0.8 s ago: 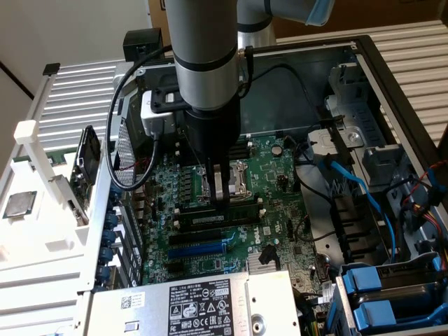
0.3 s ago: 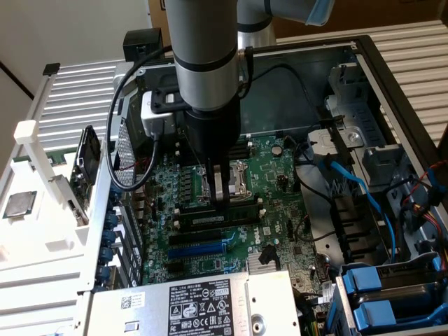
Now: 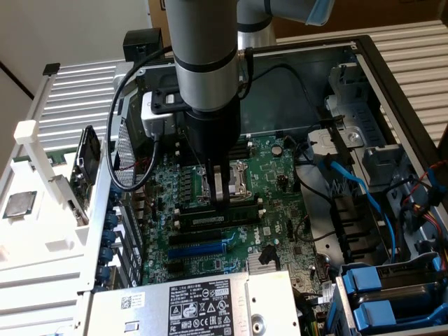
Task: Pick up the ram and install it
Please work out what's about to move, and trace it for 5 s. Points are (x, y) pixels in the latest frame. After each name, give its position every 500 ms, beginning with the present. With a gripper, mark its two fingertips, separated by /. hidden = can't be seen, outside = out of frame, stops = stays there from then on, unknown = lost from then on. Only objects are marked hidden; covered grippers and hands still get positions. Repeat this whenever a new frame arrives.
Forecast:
black robot gripper: (222, 211)/(222, 209) (222, 211)/(222, 209) (222, 208)/(222, 206) (221, 200)/(221, 198) (221, 200)/(222, 198) (221, 200)/(222, 198) stops

